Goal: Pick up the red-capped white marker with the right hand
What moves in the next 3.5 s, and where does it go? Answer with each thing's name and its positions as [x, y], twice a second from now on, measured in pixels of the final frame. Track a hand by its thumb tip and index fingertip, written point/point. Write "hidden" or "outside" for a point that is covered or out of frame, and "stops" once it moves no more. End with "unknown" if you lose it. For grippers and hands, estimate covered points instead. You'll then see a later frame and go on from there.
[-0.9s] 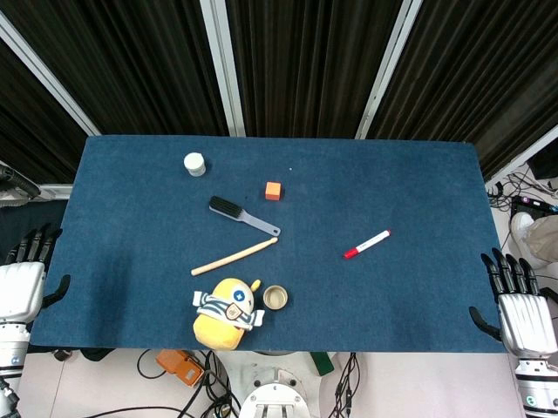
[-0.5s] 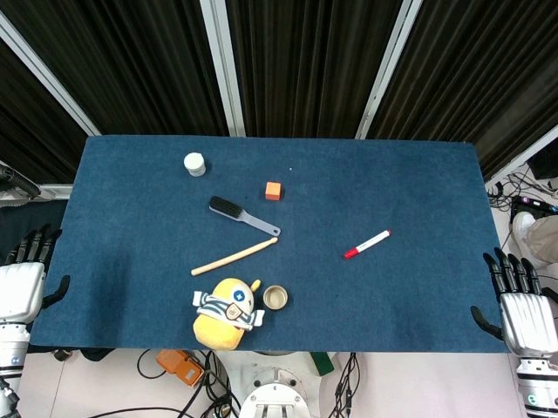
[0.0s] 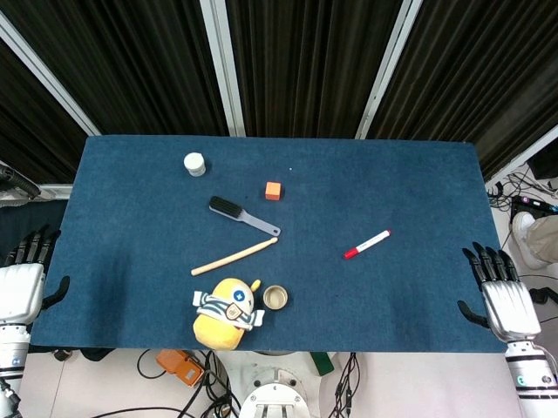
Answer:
red-capped white marker: [367, 244] [367, 244] [367, 244] [367, 244] [367, 244] [366, 242] [361, 231] [357, 225]
right robot hand: [460, 303]/[465, 250] [421, 259]/[409, 223] [393, 252]/[385, 225] [384, 252]/[377, 230] [376, 250]/[370, 234] [373, 247]/[368, 233] [366, 236]/[362, 223] [363, 230]/[358, 217]

